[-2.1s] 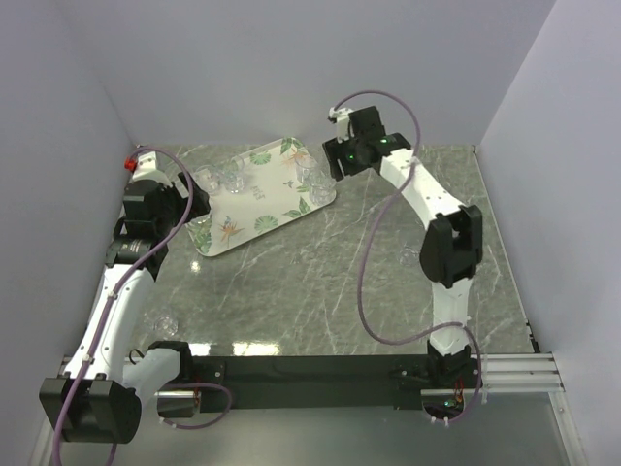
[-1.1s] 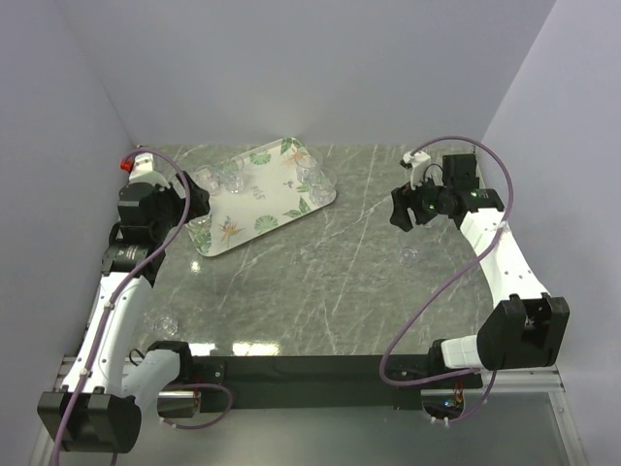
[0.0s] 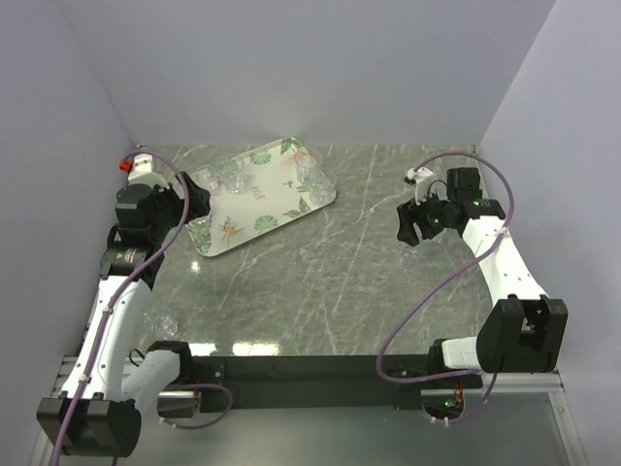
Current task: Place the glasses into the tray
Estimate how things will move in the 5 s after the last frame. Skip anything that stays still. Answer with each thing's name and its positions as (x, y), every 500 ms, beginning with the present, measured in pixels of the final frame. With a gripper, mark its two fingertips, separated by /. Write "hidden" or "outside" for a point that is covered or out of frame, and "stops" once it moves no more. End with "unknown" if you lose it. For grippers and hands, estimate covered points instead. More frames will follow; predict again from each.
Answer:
clear glass: (410, 246) (410, 246) (410, 246) (410, 246) (408, 245) (397, 241) (377, 230) (366, 227) (358, 227) (334, 227) (300, 213)
robot's left gripper: (177, 201)/(208, 192) (177, 201)/(208, 192) (177, 201)/(208, 192) (177, 201)/(208, 192) (182, 200)/(212, 192) (232, 205)/(253, 203) (292, 224)/(312, 219) (337, 219)/(360, 217) (347, 222)/(348, 222) (333, 228)/(333, 228) (281, 204)/(281, 204)
robot's right gripper: (398, 237)/(417, 224) (401, 243)/(420, 230) (411, 241)/(430, 231) (421, 240)/(429, 237) (421, 241)/(421, 241) (412, 230)/(412, 230) (386, 217)/(386, 217) (377, 215)/(377, 215) (373, 216)/(373, 216) (366, 228)/(380, 213) (395, 237)/(410, 226)

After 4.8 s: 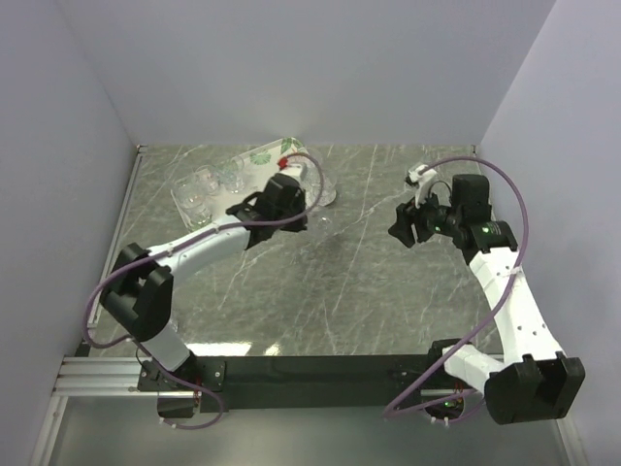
clear glass: (318, 227) (266, 186) (265, 181) (265, 176) stops
robot's left gripper: (305, 219)/(306, 219) (253, 188)/(253, 188) (251, 181)/(251, 181) (253, 174)/(255, 174) (246, 165)/(265, 160) (221, 154)/(248, 146) (188, 204)/(221, 196) (187, 211)/(220, 204) stops
robot's right gripper: (388, 230)/(403, 217) (400, 236)/(415, 225) (402, 237)/(417, 226) (405, 236)/(421, 225) (407, 235)/(424, 225) (412, 233)/(429, 224) (414, 233)/(431, 225) (427, 212)/(446, 207) (444, 189)/(465, 189) (441, 190)/(456, 192) (439, 202)/(451, 203)

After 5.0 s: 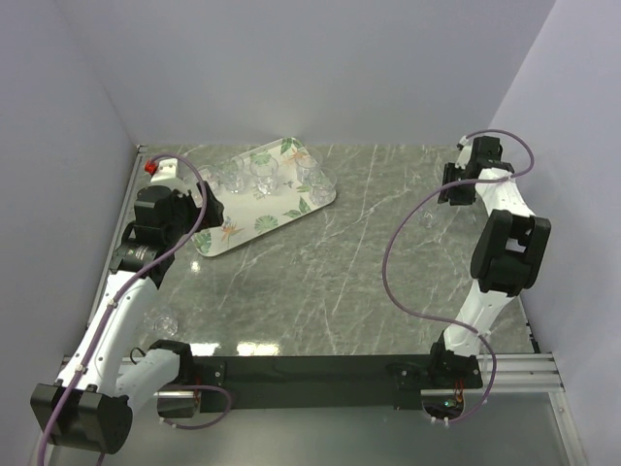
clear glass: (431, 211) (429, 211) (415, 211) (388, 220) (371, 231) (364, 231) (362, 229) (355, 231) (341, 234) (308, 226) (264, 203)
robot's left gripper: (188, 210)/(222, 205) (193, 209)/(225, 204) (205, 208)/(236, 208) (231, 208)/(256, 209) (278, 221)/(299, 221) (310, 227)/(335, 223) (336, 225)/(357, 225) (344, 229)/(345, 229) (327, 234)/(328, 234) (293, 220)/(293, 220) (246, 206)/(247, 206)
robot's right gripper: (439, 202)/(451, 203) (444, 205)/(444, 205) (432, 203)/(432, 203) (395, 211)/(395, 211) (379, 218)/(379, 218) (376, 217)/(376, 217) (375, 217)/(375, 217) (365, 222)/(370, 219) (359, 226)/(379, 214) (382, 230)/(406, 212) (399, 233)/(425, 220)

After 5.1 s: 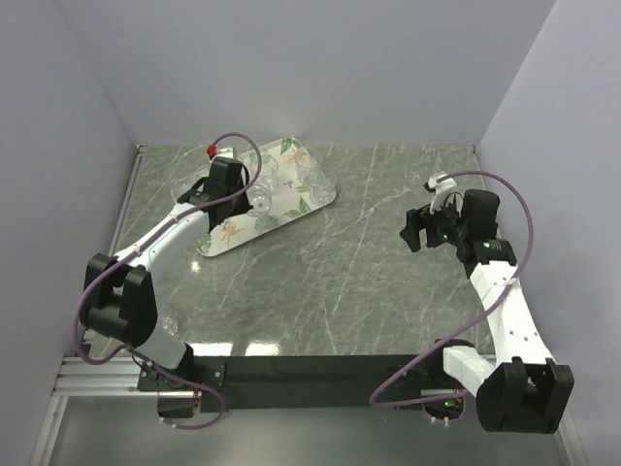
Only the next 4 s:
clear glass: (258, 200) (246, 205) stops
robot's left gripper: (245, 205)/(245, 205) (232, 208)/(233, 208) (228, 203)/(240, 198) (215, 188)/(242, 178) (201, 186)/(233, 176) (196, 202)/(229, 196) (194, 213)/(227, 207) (190, 214)/(224, 209) (178, 214)/(214, 209)
robot's right gripper: (401, 232)/(427, 220) (404, 231)/(429, 219) (407, 230)/(432, 218) (409, 229)/(435, 217) (412, 228)/(438, 217) (424, 217)/(456, 212) (442, 205)/(477, 210) (449, 202)/(485, 210) (458, 202)/(495, 210)

